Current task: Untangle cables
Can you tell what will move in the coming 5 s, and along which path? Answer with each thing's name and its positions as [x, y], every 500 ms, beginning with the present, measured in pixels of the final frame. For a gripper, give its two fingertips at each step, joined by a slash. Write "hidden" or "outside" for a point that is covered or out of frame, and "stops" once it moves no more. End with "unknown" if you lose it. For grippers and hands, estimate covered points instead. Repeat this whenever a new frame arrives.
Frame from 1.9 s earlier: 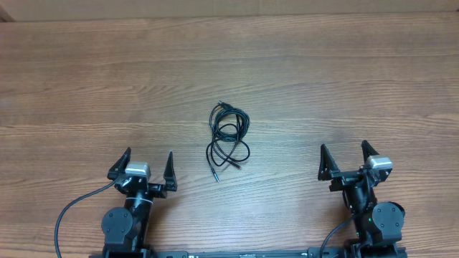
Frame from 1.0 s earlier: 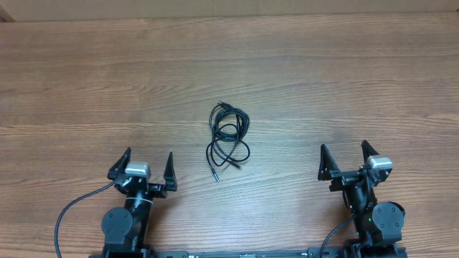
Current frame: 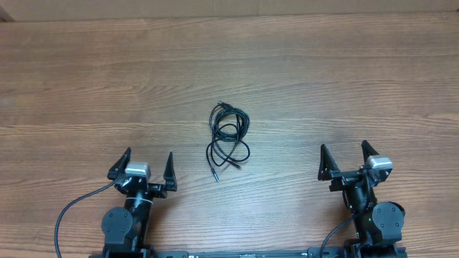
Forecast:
black cable 1: [229, 133] [229, 133] [229, 133] [229, 133] [229, 133] [229, 133] [229, 133] [229, 134] [238, 124] [257, 115] [268, 131]
black cable 2: [227, 136] [227, 136] [227, 136] [227, 136] [227, 136] [227, 136] [227, 136] [226, 137] [234, 129] [254, 114] [259, 113]
black cable 3: [229, 134] [229, 134] [229, 134] [229, 134] [229, 134] [229, 134] [229, 134] [228, 135] [237, 126] [256, 112] [260, 109]
robot's left gripper: [132, 149]/[170, 153] [132, 149]/[170, 153] [133, 149]/[170, 150] [144, 118]/[180, 119] [171, 100]/[203, 101] [176, 93]/[209, 98] [201, 111]/[220, 115] [215, 123]/[216, 123] [238, 92]/[238, 92] [255, 89]/[255, 89] [267, 84]/[267, 84]
robot's right gripper: [325, 146]/[362, 142] [324, 146]/[361, 142] [321, 150]/[355, 147] [321, 139]/[356, 138] [310, 133]/[343, 136] [308, 133]/[340, 136] [308, 132]/[340, 136] [308, 131]/[340, 134] [299, 115]/[329, 114] [286, 107]/[308, 106] [272, 112]/[283, 113]

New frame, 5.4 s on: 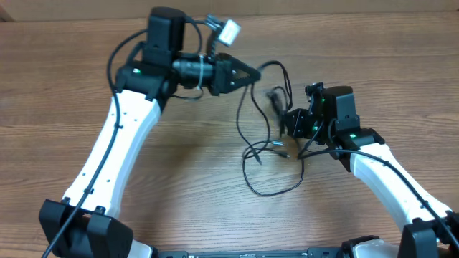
black cable 1: [277, 143] [274, 141] [268, 138] [268, 138] [265, 145] [261, 155] [285, 146] [317, 131] [307, 140] [293, 138] [293, 138]
black cable 2: [263, 111] [251, 109] [238, 107] [244, 105] [236, 107] [224, 110] [216, 114] [214, 117] [224, 120] [233, 122] [234, 122]
black cable 3: [264, 106] [254, 102] [246, 98] [251, 98] [242, 100] [227, 102] [220, 105] [223, 109] [238, 111] [240, 115] [241, 115]
robot's left gripper: [256, 73]/[256, 73] [249, 69]/[249, 69] [245, 66]/[245, 66] [255, 62]/[255, 62] [256, 56]/[256, 56] [203, 65]/[203, 65] [147, 84]/[147, 83] [124, 91]/[124, 91] [169, 80]/[195, 72] [227, 82]/[247, 83] [262, 83]/[270, 87]
robot's right gripper: [286, 118]/[286, 118] [284, 117]/[285, 117] [262, 117]/[281, 118] [261, 117]/[280, 112] [262, 114]/[273, 111] [263, 137]/[263, 137] [310, 94]/[310, 94] [359, 106]/[359, 106] [313, 100]/[313, 100] [302, 100]/[302, 100] [301, 101]/[301, 101]

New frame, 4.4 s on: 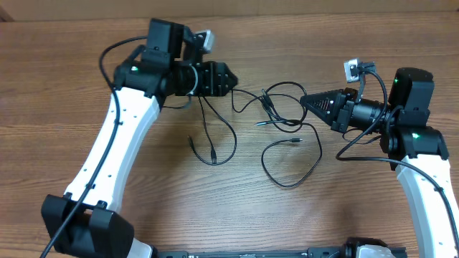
black cable 1: [293, 138] [293, 138] [291, 137] [283, 136] [276, 135] [273, 135] [270, 136] [267, 134] [261, 129] [250, 134] [231, 143]
black cable 2: [233, 122] [234, 122] [235, 123] [235, 123] [235, 123] [233, 124] [231, 125] [229, 126] [229, 124] [225, 127] [219, 134]
robot's left gripper: [219, 82]/[240, 81] [259, 82]/[270, 86] [267, 90]/[274, 94] [273, 91]/[274, 92] [266, 84]/[267, 85] [265, 83]/[267, 83] [274, 82]/[276, 83] [249, 92]/[272, 98] [241, 91]/[262, 96] [198, 89]/[216, 87] [183, 95]/[201, 92]
robot's right gripper: [302, 100]/[302, 100] [301, 101]/[301, 101] [301, 100]/[301, 100] [300, 102]/[300, 102] [333, 116]/[335, 117] [304, 109]/[313, 111] [296, 103]/[299, 102] [275, 89]/[275, 89] [271, 93]/[271, 93] [277, 92]/[277, 92] [296, 104]/[300, 107]

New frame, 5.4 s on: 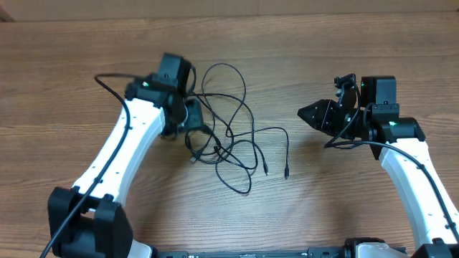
black cable 1: [231, 143] [231, 143] [243, 135] [250, 134] [257, 135] [241, 135] [229, 140] [238, 130] [244, 129] [268, 125] [370, 91]
black cable 2: [219, 134] [219, 134] [221, 125] [224, 125] [228, 127] [229, 129] [224, 130] [223, 128] [223, 128] [227, 133] [244, 135]
robot's left gripper: [179, 129]/[199, 125] [190, 146]/[196, 144] [238, 99]/[238, 99] [265, 107]/[265, 107] [260, 104]/[260, 104] [227, 97]/[227, 97] [244, 71]/[244, 71] [262, 49]/[262, 49] [262, 62]/[262, 62] [236, 86]/[255, 87] [215, 99]/[239, 99]
robot's right gripper: [300, 113]/[307, 116] [300, 114]/[307, 116] [292, 115]/[301, 118] [268, 116]/[276, 114] [273, 120]/[273, 120] [257, 133]/[259, 131] [258, 127]/[276, 121] [251, 120]/[271, 112] [262, 109]/[262, 109] [312, 88]/[312, 88] [446, 51]/[446, 51]

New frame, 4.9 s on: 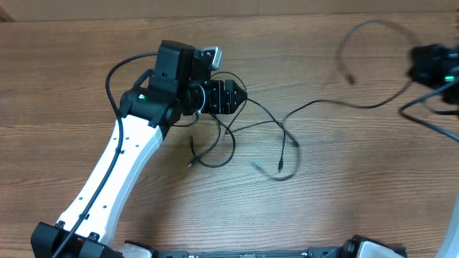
black cable 1: [351, 90] [446, 97] [434, 140] stops
black cable 2: [242, 135] [248, 135] [246, 135] [245, 134] [244, 133] [241, 132] [224, 122] [187, 110] [176, 98] [191, 99] [211, 97]
black cable 3: [235, 120] [234, 119] [234, 119] [234, 119] [234, 119] [232, 118] [231, 116] [263, 121] [316, 105] [342, 99] [328, 114]
robot's left gripper: [221, 96]/[244, 96] [207, 103]/[232, 102] [197, 114]/[223, 113] [178, 119]/[206, 113] [174, 118]/[201, 106] [194, 100]/[197, 98] [174, 84]/[174, 84] [105, 87]/[105, 87] [82, 94]/[83, 94] [71, 118]/[71, 117] [112, 77]/[112, 76]
robot's right gripper: [423, 51]/[423, 51] outside outside [362, 77]/[381, 90] [262, 109]/[282, 112] [248, 113]/[269, 120] [255, 121]/[255, 121] [358, 112]/[358, 112] outside outside outside

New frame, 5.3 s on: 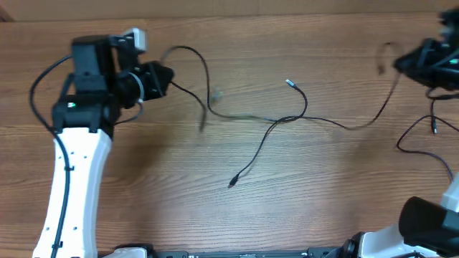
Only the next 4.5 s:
black cable 2: [224, 96] [216, 110] [214, 111] [214, 111] [214, 111] [209, 105] [140, 129] [214, 108] [250, 125] [285, 142]
black cable 3: [319, 123] [294, 151] [293, 155] [293, 155] [293, 156] [321, 156] [398, 123] [410, 124] [400, 120] [389, 115]
robot's left gripper: [174, 74]/[175, 74] [172, 86]/[172, 86] [172, 89]/[172, 89] [172, 89]/[172, 89] [172, 91]/[172, 91] [158, 89]/[158, 89] [90, 92]/[90, 92] [193, 78]/[193, 78] [226, 82]/[242, 89] [195, 92]/[216, 96]
robot's right gripper: [389, 67]/[391, 67] [338, 87]/[363, 91] [294, 118]/[316, 122] [269, 142]/[289, 138] [279, 147]/[281, 146] [330, 144]/[330, 144] [419, 112]/[419, 112] [409, 92]/[431, 109] [356, 93]/[382, 111] [310, 121]/[339, 130]

